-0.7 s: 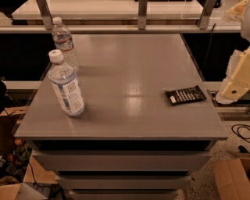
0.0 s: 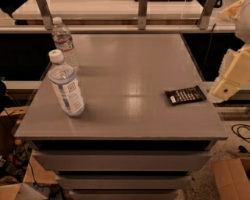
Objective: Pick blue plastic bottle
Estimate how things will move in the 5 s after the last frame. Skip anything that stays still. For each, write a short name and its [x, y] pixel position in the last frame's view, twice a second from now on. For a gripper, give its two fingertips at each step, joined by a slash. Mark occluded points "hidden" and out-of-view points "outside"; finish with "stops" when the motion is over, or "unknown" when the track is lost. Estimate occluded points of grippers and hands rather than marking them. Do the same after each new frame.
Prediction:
blue-labelled plastic bottle: [66, 86] [66, 86] [66, 86] [66, 86] [66, 86] [66, 86] [66, 86] [66, 86] [66, 86] [63, 85] [60, 82]
robot gripper: [211, 98]/[217, 18] [178, 91]/[186, 22] [145, 83]/[154, 27] [123, 82]/[132, 27] [101, 81]/[110, 27] [96, 89]/[106, 37] [92, 100]/[100, 52] [82, 105]/[89, 59] [66, 105]/[75, 62] [48, 100]/[58, 65] [44, 93]/[54, 65]

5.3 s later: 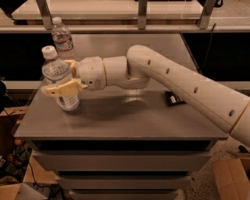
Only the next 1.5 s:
blue-labelled plastic bottle: [60, 80] [69, 70] [77, 60] [82, 53]
robot gripper: [44, 90]/[54, 64] [53, 80]/[63, 54] [62, 69]/[72, 44] [68, 62]/[78, 38]

